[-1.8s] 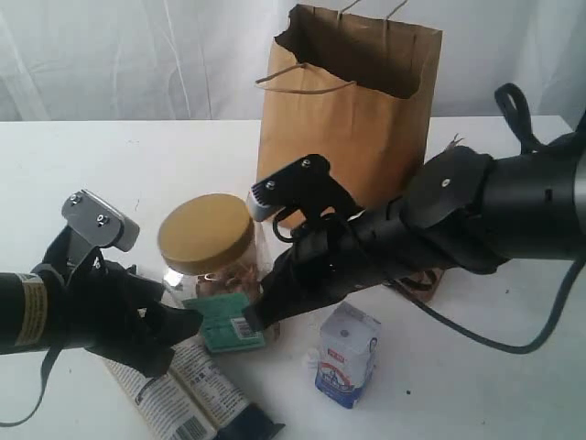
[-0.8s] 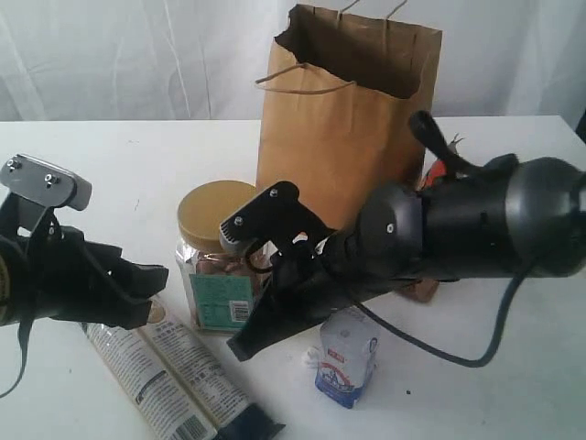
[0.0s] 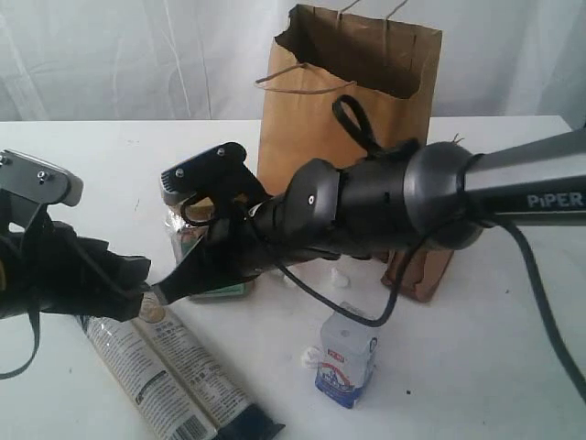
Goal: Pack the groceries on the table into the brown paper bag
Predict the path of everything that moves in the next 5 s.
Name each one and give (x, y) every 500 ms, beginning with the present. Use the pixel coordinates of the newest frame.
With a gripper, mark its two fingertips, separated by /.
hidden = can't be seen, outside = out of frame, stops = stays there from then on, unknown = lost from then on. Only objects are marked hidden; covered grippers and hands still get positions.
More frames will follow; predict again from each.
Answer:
clear jar with gold lid: (207, 229) (208, 229) (204, 229) (192, 227) (196, 219) (199, 210) (202, 203) (207, 201) (216, 195) (217, 192) (216, 191)
robot's left gripper: (104, 251)/(153, 265) (93, 255)/(163, 266) (135, 261)/(198, 274) (165, 255)/(221, 279) (153, 231)/(214, 242) (164, 194)/(218, 232) (147, 224)/(211, 226) (185, 259)/(246, 255) (195, 222)/(253, 218) (197, 253)/(247, 255) (97, 226)/(172, 222)
robot's right gripper: (197, 262)/(197, 262) (246, 281)/(246, 281) (264, 222)/(264, 222) (238, 242)/(238, 242) (233, 238)/(233, 238) (245, 244)/(245, 244) (281, 251)/(281, 250) (290, 259)/(290, 259) (292, 262)/(292, 262) (292, 262)/(292, 262) (254, 228)/(254, 228)

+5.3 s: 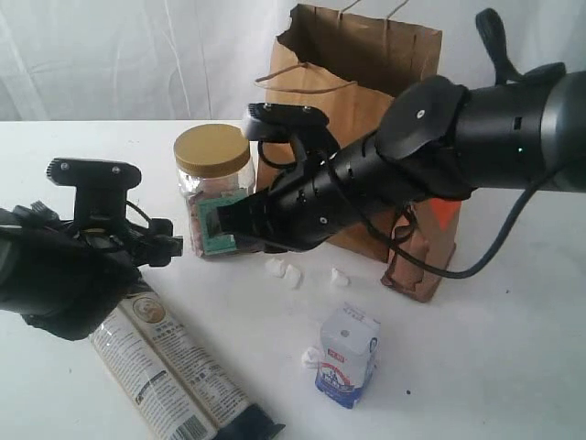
clear jar with gold lid: (216, 191) (216, 191) (216, 191) (205, 195) (191, 199) (197, 197) (209, 196) (212, 193) (202, 178) (196, 171) (192, 167)
robot's left gripper: (68, 232)/(155, 225) (147, 260)/(222, 248) (170, 222)/(243, 228) (120, 249)/(199, 257) (122, 268)/(199, 285) (129, 195)/(199, 212) (180, 201)/(238, 230) (187, 203)/(243, 230) (168, 198)/(228, 213) (155, 190)/(218, 194) (163, 183)/(225, 186)
robot's right gripper: (239, 240)/(239, 240) (264, 212)/(264, 212) (263, 203)/(263, 203) (240, 204)/(240, 204) (214, 222)/(214, 222) (233, 212)/(233, 212) (247, 249)/(248, 249) (252, 230)/(252, 230) (255, 201)/(255, 201) (253, 213)/(253, 213) (251, 232)/(251, 232)

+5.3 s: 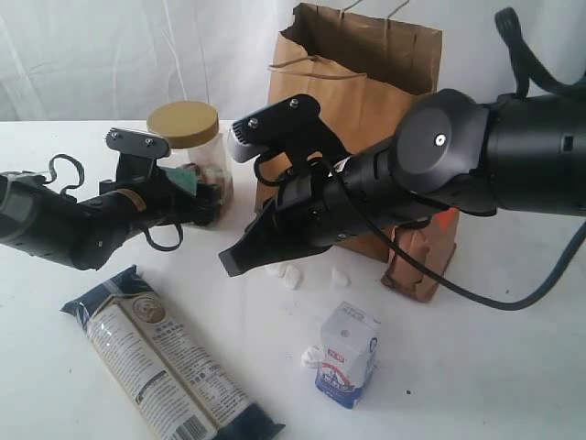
clear jar with gold lid: (190, 165) (183, 144) (177, 124) (164, 48) (176, 1) hidden hidden hidden (388, 24) (382, 20) hidden
robot's left gripper: (167, 183)/(223, 187) (164, 178)/(219, 186) (149, 136)/(208, 138) (104, 31)/(175, 28) outside outside outside outside (347, 1)/(418, 21) (340, 12)/(410, 32) outside/(421, 16)
robot's right gripper: (251, 235)/(251, 235) (251, 238)/(251, 238) (251, 242)/(251, 242) (247, 243)/(247, 243) (353, 282)/(353, 282) (529, 318)/(529, 318) (472, 308)/(472, 308) (449, 317)/(449, 317) (444, 323)/(444, 323) stops

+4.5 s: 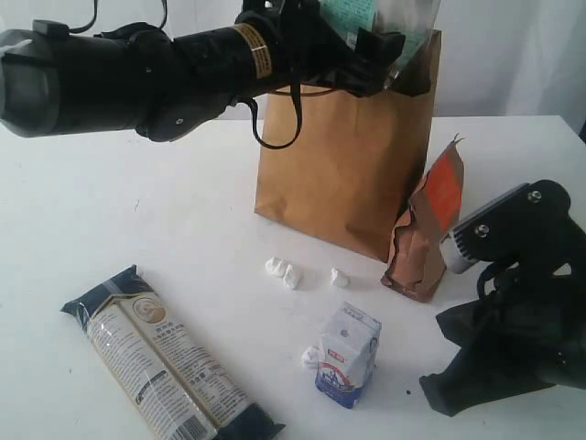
blue and white milk carton: (348, 355) (348, 355) (348, 355) (348, 355) (348, 350) (347, 338) (365, 344) (384, 350) stops
brown pouch with orange label: (427, 226) (427, 226) (427, 226) (427, 226) (427, 226) (427, 226) (429, 224) (432, 221) (446, 214) (453, 210) (454, 210)
small white lump: (311, 357) (311, 357) (311, 357) (311, 357) (308, 355) (299, 348) (296, 344) (294, 339) stops
robot's left gripper: (340, 12)/(410, 32) outside/(421, 16) outside/(421, 2) (203, 5)/(220, 13) (43, 123)/(48, 125) (2, 180)/(7, 182) (22, 173)/(26, 174) (33, 172)/(38, 174) (36, 179)/(41, 180) stops
robot's right gripper: (444, 326)/(444, 326) (444, 327)/(444, 327) (446, 327)/(446, 327) (578, 268)/(578, 268) (389, 289)/(468, 261) (390, 304)/(483, 279) (382, 257)/(477, 250) (397, 250)/(489, 245) (421, 262)/(490, 265) (467, 296)/(495, 296) (446, 306)/(524, 297)

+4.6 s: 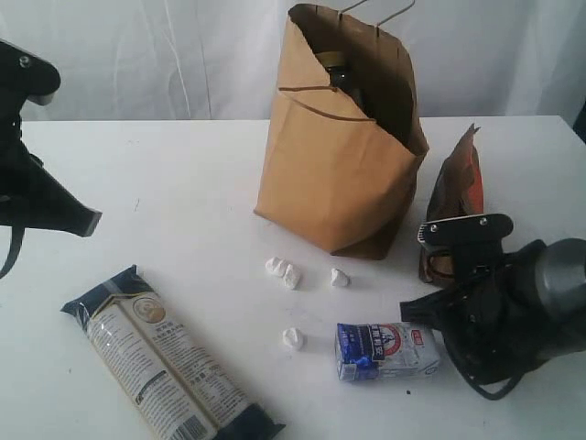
brown pouch with orange label: (454, 210) (454, 210) (454, 210) (455, 209) (464, 203) (486, 205) (513, 214) (532, 58) hidden hidden (366, 5)
robot's left gripper: (35, 179)/(40, 180) (35, 178)/(39, 180) (35, 177)/(40, 179) (35, 177)/(40, 179) (35, 177)/(40, 179) (37, 180)/(41, 181) outside/(4, 197) outside/(3, 198) outside/(3, 199) stops
robot's right gripper: (472, 308)/(498, 307) (446, 304)/(527, 295) (408, 278)/(485, 275) (414, 244)/(488, 237) (433, 246)/(488, 243) (463, 240)/(516, 241) (484, 262)/(538, 267) (574, 84)/outside outside (368, 5)/(391, 4) (384, 14)/(413, 15)

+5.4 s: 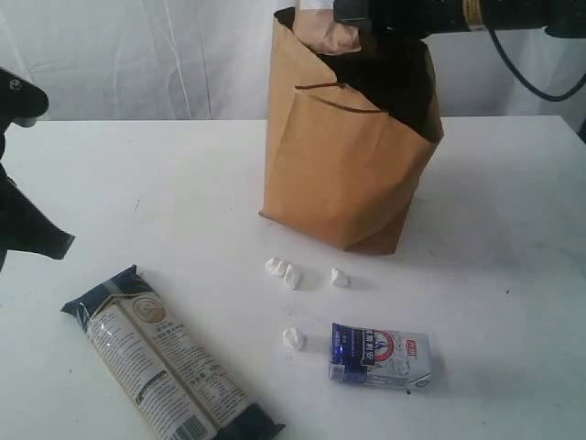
brown pouch with orange label: (333, 5) (361, 16) (370, 9) (372, 15) (377, 17) (393, 70) (411, 147) (410, 145) (405, 140) (412, 145) (418, 150)
robot's left gripper: outside/(4, 204) outside/(4, 204) outside/(4, 204) outside/(5, 205) outside/(5, 205) outside/(5, 205) outside/(5, 203) (10, 199)/(15, 201) (12, 200)/(17, 202) (17, 207)/(21, 209) (17, 208)/(22, 209)
robot's right gripper: (334, 6)/(366, 5) (362, 28)/(397, 26) (375, 13)/(413, 10) (373, 29)/(409, 25) (364, 27)/(413, 22) outside (374, 12)/(427, 8) (379, 86)/(421, 81) (396, 82)/(398, 82) (374, 77)/(406, 73) outside

